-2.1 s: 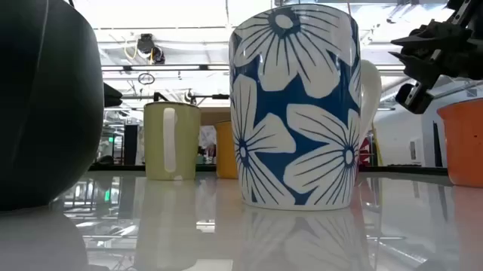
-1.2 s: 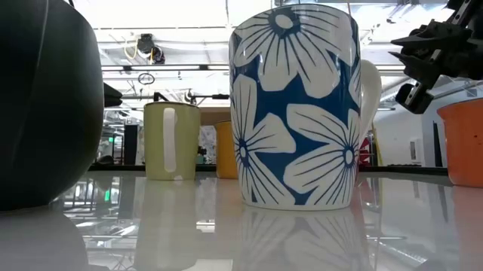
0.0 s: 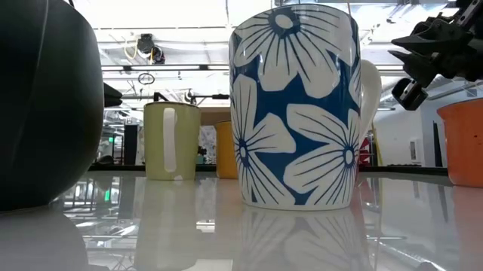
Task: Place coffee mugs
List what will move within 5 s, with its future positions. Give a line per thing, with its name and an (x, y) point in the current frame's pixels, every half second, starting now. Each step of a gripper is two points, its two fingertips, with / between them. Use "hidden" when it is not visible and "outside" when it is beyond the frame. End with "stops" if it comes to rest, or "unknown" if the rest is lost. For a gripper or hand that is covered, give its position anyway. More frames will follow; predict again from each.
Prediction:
robot's right gripper: (393, 56)/(389, 62) (393, 56)/(389, 62) (393, 44)/(388, 50) (394, 28)/(390, 35) outside (375, 1)/(371, 8) (359, 29)/(358, 37) (370, 50)/(370, 58) outside outside outside

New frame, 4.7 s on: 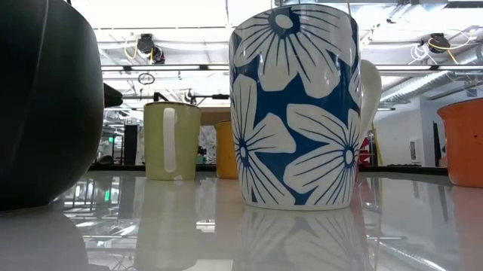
robot's left gripper: (123, 104)/(122, 98) (123, 104)/(122, 98) (123, 103)/(122, 99) (125, 104)/(124, 100) (126, 102)/(126, 98) (129, 96)/(128, 92) stops
robot's right gripper: outside outside outside outside (346, 32)/(341, 40) (357, 19)/(350, 27) (366, 42)/(361, 48) (392, 48)/(381, 59) (429, 54)/(412, 67) (453, 64)/(430, 76) (474, 96)/(436, 107)

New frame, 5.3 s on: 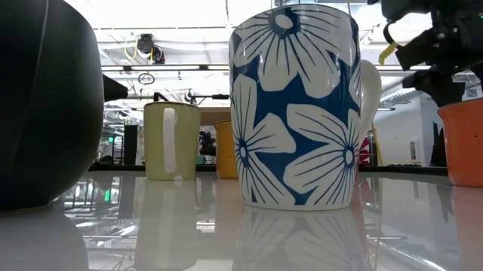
orange mug: (481, 143) (481, 142) (481, 140) (453, 98) (428, 71) (378, 49) (321, 39) hidden hidden hidden hidden
robot's left gripper: (129, 96)/(128, 92) (129, 96)/(129, 92) (129, 96)/(129, 92) (129, 96)/(129, 92) (131, 91)/(131, 87) (130, 79)/(130, 66) (158, 39)/(159, 30) (188, 19)/(188, 15) (221, 22)/(217, 28) (245, 12)/(238, 22) (248, 27)/(239, 42)
robot's right gripper: outside/(457, 128) (471, 127)/(461, 128) (456, 114)/(455, 115) (432, 76)/(432, 76) (411, 50)/(411, 50) (365, 39)/(365, 39) (308, 21)/(308, 21) (280, 20)/(280, 21) (270, 48)/(270, 48) (269, 44)/(269, 44) (268, 44)/(268, 44)

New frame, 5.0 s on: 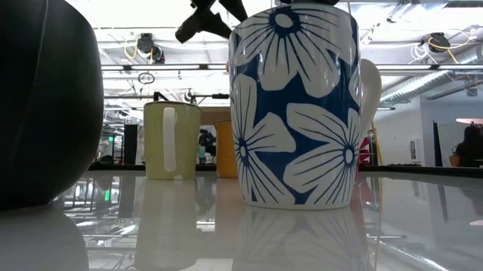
robot's left gripper: (248, 28)/(239, 43) (250, 41)/(244, 48) (251, 52)/(250, 53) (251, 53)/(251, 54) (251, 54)/(250, 55) (249, 55)/(248, 56) (248, 55)/(248, 56) (249, 54)/(248, 55) (253, 32)/(246, 43) (243, 2)/(236, 14) outside
robot's right gripper: (268, 43)/(268, 44) (270, 46)/(270, 46) (269, 44)/(269, 45) (262, 34)/(264, 38) (263, 17)/(266, 24) (285, 8)/(280, 11) (282, 46)/(276, 45) (280, 59)/(280, 59) (280, 59)/(280, 59) (276, 20)/(276, 20) (272, 10)/(272, 10)

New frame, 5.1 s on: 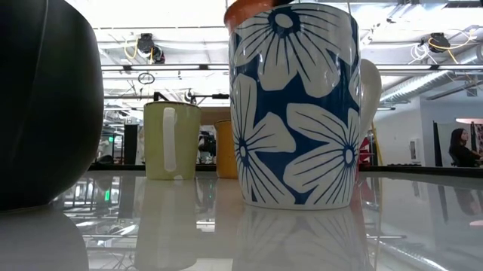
orange mug: (266, 35) (258, 17) (261, 12) (268, 6) (277, 0) (277, 0) (264, 38) (244, 59) (236, 56) (237, 58) (240, 62)
robot's left gripper: outside outside outside outside outside outside outside outside outside (196, 8)/(171, 16) (181, 9)/(154, 18)
robot's right gripper: (271, 7)/(271, 7) outside outside outside outside outside outside (269, 52)/(269, 52) (251, 37)/(251, 37) (269, 43)/(269, 43) (264, 42)/(264, 42)

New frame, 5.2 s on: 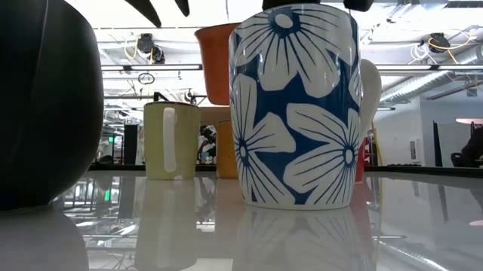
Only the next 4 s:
orange mug: (241, 64) (234, 62) (230, 61) (227, 62) (220, 64) (216, 36) (212, 14) (209, 16) (207, 18)
robot's left gripper: (189, 21)/(164, 32) (201, 29)/(181, 41) (205, 46)/(185, 57) (196, 50)/(192, 52) (190, 51)/(188, 53) (192, 23)/(190, 24) (199, 17)/(198, 18) (204, 33)/(205, 33) (207, 11)/(207, 11)
robot's right gripper: (259, 43)/(258, 43) (256, 46)/(255, 46) (252, 43)/(251, 43) (251, 42)/(250, 42) (250, 23)/(236, 17) outside outside outside outside

